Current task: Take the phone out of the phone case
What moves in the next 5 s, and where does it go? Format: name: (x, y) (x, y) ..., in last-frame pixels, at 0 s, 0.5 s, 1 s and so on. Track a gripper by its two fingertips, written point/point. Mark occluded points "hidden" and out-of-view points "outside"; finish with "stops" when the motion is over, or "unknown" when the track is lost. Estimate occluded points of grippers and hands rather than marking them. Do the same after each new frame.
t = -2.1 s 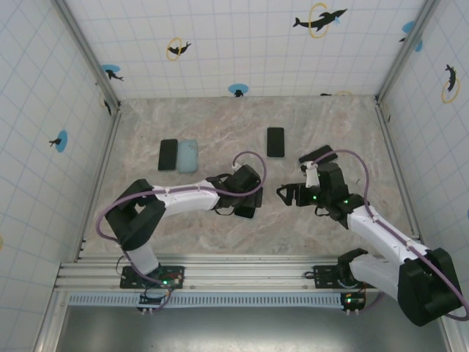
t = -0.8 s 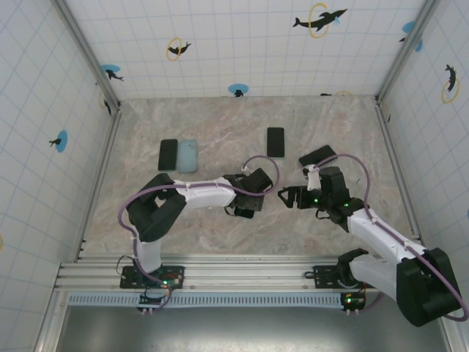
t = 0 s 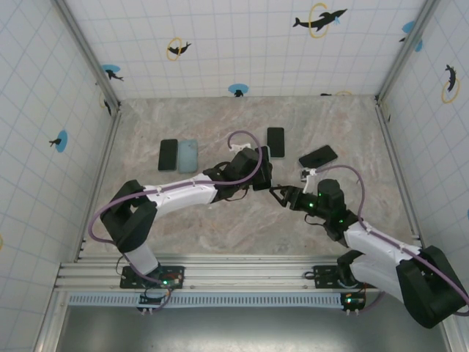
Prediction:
black phone with pink edge: (262, 169) (267, 166) (270, 164) (272, 159) (272, 152) (272, 147) (271, 147) (271, 147) (269, 141) (271, 139) (273, 139)
light blue phone case: (262, 169) (267, 166) (271, 164) (273, 159) (273, 152) (272, 147) (271, 147) (271, 148) (269, 141) (271, 140) (273, 140)
robot's left gripper: (252, 171)/(271, 166) (259, 170)/(277, 165) (255, 169)/(274, 164) (252, 154)/(263, 147) (268, 144)/(272, 140) (274, 140)/(275, 137) (271, 136)/(272, 133) (271, 134)/(271, 133) (263, 126)/(263, 125) (267, 127)/(267, 126) (268, 127)/(268, 126)
robot's right gripper: (270, 189)/(280, 191) (269, 179)/(272, 180) (272, 178)/(273, 179) (275, 170)/(276, 171) (277, 162)/(277, 163) (276, 159)/(276, 160) (275, 160)/(275, 161) (276, 160)/(276, 162) (275, 164)/(278, 168) (274, 164)/(276, 167) (274, 163)/(275, 165)

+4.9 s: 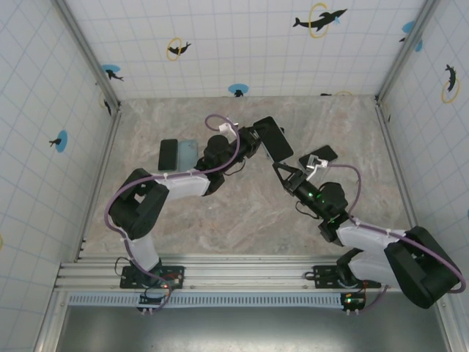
black phone with pink edge: (273, 139) (274, 138) (273, 135) (272, 133) (273, 134) (275, 136) (264, 137) (259, 150) stops
light blue phone case: (273, 140) (274, 139) (273, 136) (272, 134) (273, 135) (275, 137) (264, 137) (259, 150) stops
robot's left gripper: (268, 127)/(268, 126) (269, 127)/(269, 125) (268, 124)/(268, 123) (267, 121)/(267, 120) (268, 122)/(268, 121) (271, 124)/(271, 122) (265, 122)/(266, 121) (264, 136)/(264, 136) stops
robot's right gripper: (274, 163)/(275, 165) (275, 161)/(275, 162) (274, 159)/(275, 159) (273, 158)/(274, 157) (274, 160)/(275, 160) (280, 161)/(283, 161) (281, 166)/(286, 162) (265, 182)/(267, 173) (260, 180)/(260, 173) stops

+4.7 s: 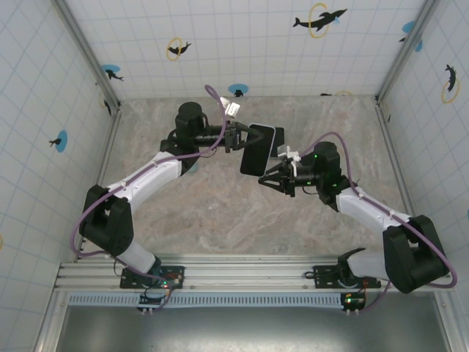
black phone with pink edge: (257, 150) (257, 150) (256, 150) (258, 152) (259, 154) (255, 148) (252, 144) (254, 147) (265, 138) (270, 135) (271, 136)
light blue phone case: (258, 150) (257, 150) (256, 150) (258, 152) (259, 154) (255, 149) (252, 145) (254, 148) (265, 139) (270, 137) (272, 138)
robot's left gripper: (263, 136)/(263, 136) (263, 135)/(263, 136) (262, 135)/(262, 136) (264, 136)/(264, 137) (266, 141)/(267, 141) (255, 132)/(255, 132) (249, 128)/(249, 127) (247, 132)/(248, 125) (250, 164)/(252, 156) (266, 167)/(266, 158) (271, 161)/(268, 153)
robot's right gripper: (258, 181)/(259, 177) (257, 178)/(257, 175) (256, 177)/(256, 175) (257, 173)/(257, 171) (257, 171)/(258, 164) (257, 163)/(258, 160) (256, 157)/(256, 157) (258, 160)/(258, 160) (269, 148)/(269, 148) (272, 146)/(272, 146) (273, 147)/(273, 148)

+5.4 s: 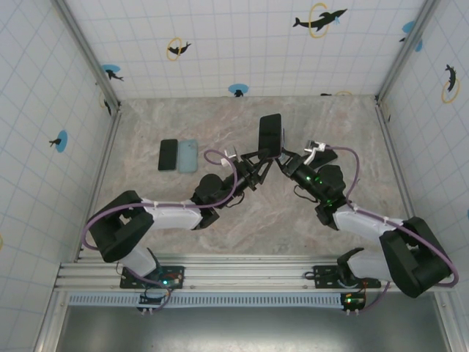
black phone with pink edge: (270, 136) (272, 141) (271, 141) (256, 140) (231, 142) (220, 150) (218, 148) (218, 150) stops
light blue phone case: (271, 139) (273, 142) (277, 145) (278, 147) (267, 148) (252, 148) (247, 150) (245, 152) (244, 153) (241, 152) (239, 150)
robot's left gripper: (271, 159)/(269, 151) (271, 155)/(270, 150) (271, 154)/(271, 153) (258, 154)/(258, 153) (225, 150)/(226, 149) (219, 158)/(220, 157) (217, 156)/(218, 155) (217, 161)/(219, 155) (212, 166)/(217, 157) (207, 166)/(214, 157) (198, 150)/(209, 141)
robot's right gripper: (272, 149)/(272, 149) (273, 154)/(274, 154) (275, 154)/(275, 155) (282, 158)/(282, 158) (267, 159)/(268, 159) (253, 157)/(254, 157) (248, 159)/(249, 159) (247, 160)/(248, 161) (246, 162)/(247, 163) (243, 159)/(244, 160) (240, 156)/(241, 157)

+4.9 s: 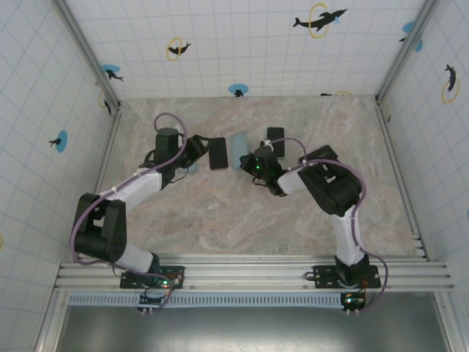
black phone in pale case: (276, 142) (276, 142) (276, 142) (276, 142) (276, 142) (276, 142) (276, 142) (276, 142) (276, 142) (280, 148) (272, 154)
robot's left gripper: (200, 150)/(210, 141) (194, 158)/(207, 149) (193, 161)/(207, 152) (193, 161)/(206, 152) (194, 162)/(208, 153) (208, 162)/(220, 153) (218, 163)/(229, 153) (219, 164)/(230, 154) (220, 165)/(231, 155) (221, 165)/(232, 155) (230, 157)/(240, 148)
robot's right gripper: (242, 157)/(243, 158) (238, 156)/(241, 158) (239, 157)/(242, 158) (238, 155)/(245, 157) (241, 151)/(256, 152) (265, 141)/(288, 139) (265, 139)/(288, 138) (265, 141)/(288, 141) (267, 139)/(285, 140) (269, 143)/(286, 143) (264, 149)/(283, 146)

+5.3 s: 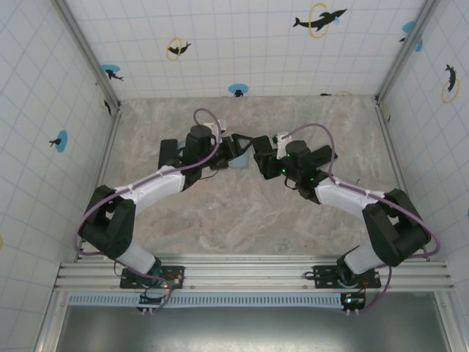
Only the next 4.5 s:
black phone in pale case: (265, 157) (263, 157) (262, 159) (260, 155) (261, 144) (267, 141) (267, 139) (266, 136) (264, 134) (263, 132)
robot's left gripper: (241, 147)/(252, 140) (251, 147)/(257, 145) (255, 145)/(256, 145) (251, 140)/(252, 140) (251, 129)/(252, 128) (256, 127)/(257, 126) (256, 125)/(256, 124) (255, 122)/(255, 121) (252, 121)/(252, 120) (250, 120)/(250, 119)
robot's right gripper: (255, 155)/(272, 151) (252, 155)/(268, 150) (251, 158)/(267, 153) (264, 159)/(281, 155) (276, 168)/(282, 171) (269, 166)/(270, 168) (268, 161)/(268, 162) (268, 159)/(268, 159) stops

